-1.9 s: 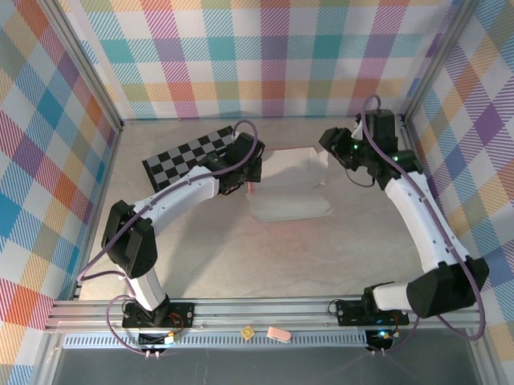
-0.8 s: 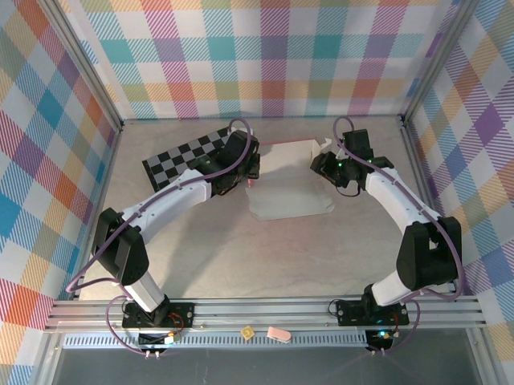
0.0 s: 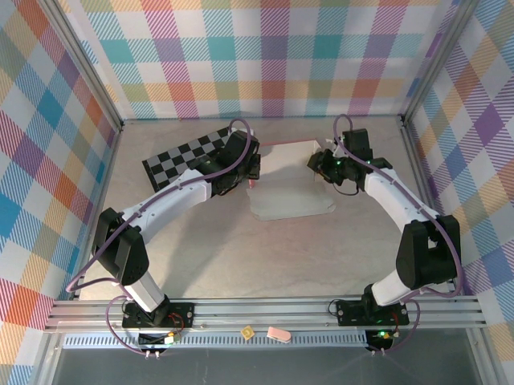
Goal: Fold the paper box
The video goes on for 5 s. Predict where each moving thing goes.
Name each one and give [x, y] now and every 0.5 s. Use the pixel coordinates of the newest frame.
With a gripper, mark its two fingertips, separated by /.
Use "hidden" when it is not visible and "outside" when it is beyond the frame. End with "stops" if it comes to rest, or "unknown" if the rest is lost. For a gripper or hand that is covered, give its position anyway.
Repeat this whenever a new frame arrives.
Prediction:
pink and white paper box: [289, 178] [288, 174] [278, 154] [274, 146] [274, 143] [273, 144] [270, 144] [269, 149] [268, 153] [271, 156] [274, 160]
robot's left gripper: [250, 162]/[250, 162] [250, 161]/[250, 161] [235, 146]/[236, 146] [243, 147]/[243, 147] [245, 147]/[245, 147] [245, 147]/[245, 147] [244, 149]/[244, 148] [242, 149]/[242, 148] [242, 152]/[242, 152] [241, 157]/[241, 157] [246, 160]/[246, 160]
robot's right gripper: [308, 165]/[314, 170] [302, 164]/[310, 170] [336, 107]/[342, 115] [331, 111]/[332, 118] [310, 119]/[310, 123] [304, 119]/[305, 123] [297, 123]/[300, 126] [294, 130]/[300, 132] [290, 137]/[299, 137] [297, 146]/[298, 145] [302, 146]/[302, 146]

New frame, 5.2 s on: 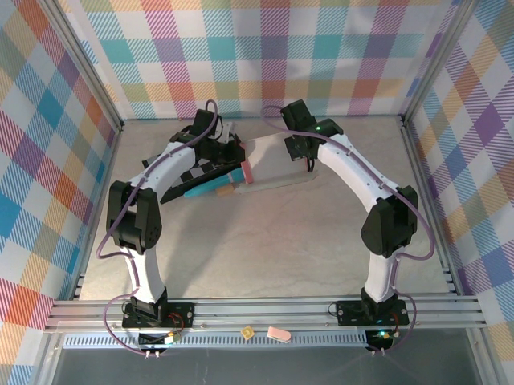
pink and white paper box: [275, 162] [277, 164] [283, 165] [284, 165] [284, 161] [285, 157] [286, 154] [287, 155] [288, 165] [290, 178] [292, 191]
robot's left gripper: [246, 159]/[246, 159] [246, 158]/[246, 158] [250, 160]/[251, 160] [251, 159]/[251, 159] [252, 157]/[252, 157] [253, 154]/[254, 154] [254, 150]/[254, 150] [255, 148]/[255, 148] [258, 161]/[259, 161] [264, 189]/[265, 188] [265, 192]/[268, 192]
robot's right gripper: [302, 146]/[303, 146] [303, 152]/[305, 152] [310, 152]/[310, 152] [310, 151]/[310, 151] [309, 151]/[315, 150] [312, 152]/[321, 151] [314, 142]/[320, 141] [320, 142]/[320, 141] [319, 156]/[319, 156] [320, 180]/[320, 180] [320, 182]/[320, 182]

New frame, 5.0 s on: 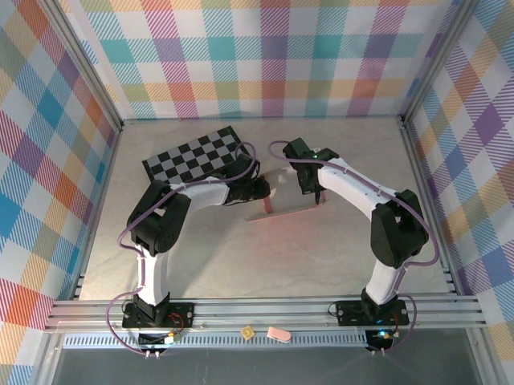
pink and white paper box: [292, 191] [291, 194] [287, 197] [284, 198] [283, 199] [282, 199] [281, 199] [281, 199] [281, 199] [283, 196] [292, 188]
robot's left gripper: [265, 192]/[268, 192] [264, 196]/[264, 196] [259, 198]/[263, 197] [259, 202]/[266, 201] [255, 197]/[265, 195] [251, 194]/[260, 192] [256, 196]/[260, 194] [257, 196]/[257, 196] [254, 197]/[256, 197] [247, 187]/[260, 184] [234, 179]/[246, 175]
robot's right gripper: [320, 182]/[320, 182] [318, 182]/[318, 181] [315, 181]/[316, 181] [314, 178]/[314, 178] [313, 178]/[314, 178] [313, 179]/[314, 178] [313, 180]/[313, 179] [312, 181]/[312, 181] [311, 182]/[312, 182] [313, 181]/[313, 181] [330, 186]/[331, 186]

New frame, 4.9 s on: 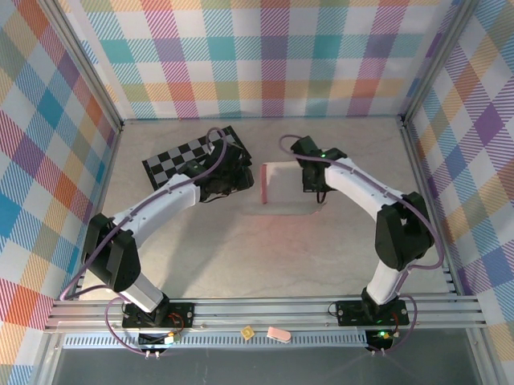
pink and white paper box: [288, 188] [305, 188] [311, 192] [312, 192] [309, 191] [310, 191] [305, 195] [297, 202] [272, 214] [269, 197] [268, 209]
robot's left gripper: [235, 183]/[247, 180] [228, 176]/[241, 173] [227, 176]/[240, 172] [237, 175]/[250, 170] [261, 176]/[275, 172] [288, 173]/[303, 172] [285, 174]/[293, 176] [284, 172]/[284, 172] [264, 185]/[264, 185] [262, 168]/[262, 168] [260, 173]/[262, 182]
robot's right gripper: [323, 184]/[323, 184] [334, 202]/[335, 202] [326, 221]/[326, 222] [318, 218]/[322, 227] [324, 182]/[333, 201] [337, 163]/[351, 176] [332, 167]/[346, 178] [332, 167]/[345, 176] [325, 171]/[337, 178] [307, 182]/[320, 187] [307, 191]/[325, 193]

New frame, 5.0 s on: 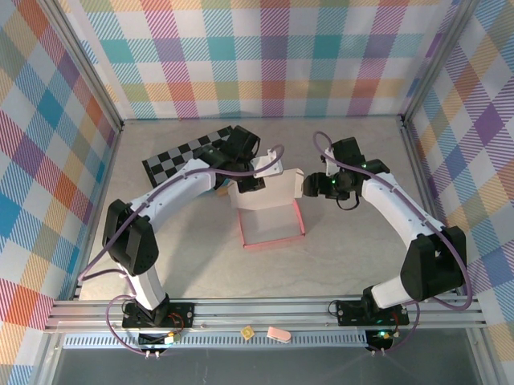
pink and white paper box: [268, 209] [268, 209] [268, 209] [268, 208] [268, 206] [267, 205] [271, 191] [273, 185] [274, 183] [275, 182] [278, 187]
robot's left gripper: [260, 173]/[262, 182] [230, 153]/[243, 164] [217, 194]/[230, 199] [222, 194]/[232, 197] [230, 196]/[233, 198] [234, 194]/[234, 194] [238, 182]/[238, 182] [249, 161]/[249, 161] [250, 163]/[250, 163] [248, 169]/[248, 169] [250, 174]/[250, 174]
robot's right gripper: [307, 191]/[325, 193] [303, 188]/[321, 186] [297, 186]/[311, 185] [294, 186]/[305, 185] [294, 185]/[300, 185] [296, 186]/[296, 186] [296, 176]/[296, 176] [303, 160]/[304, 160] [304, 166]/[304, 166] [304, 170]/[304, 170] [306, 173]/[307, 173]

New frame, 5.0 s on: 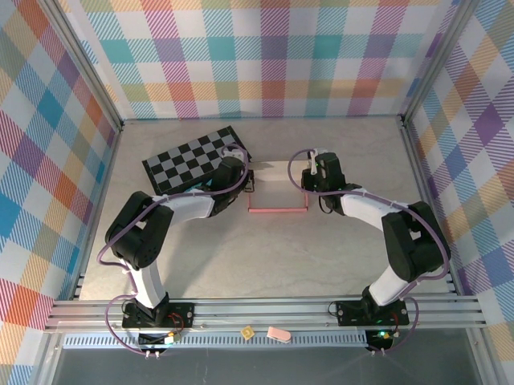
pink and white paper box: [278, 187] [282, 187] [286, 186] [288, 186] [288, 186] [289, 186] [289, 187] [287, 189] [283, 191] [280, 193] [276, 197]
robot's right gripper: [306, 173]/[306, 173] [300, 179]/[310, 179] [298, 180]/[315, 184] [332, 125]/[343, 140] [319, 155]/[326, 167] [320, 157]/[326, 167] [316, 160]/[322, 169] [313, 166]/[318, 176] [310, 171]/[314, 181] [308, 173]/[312, 182] [305, 180]/[310, 188]

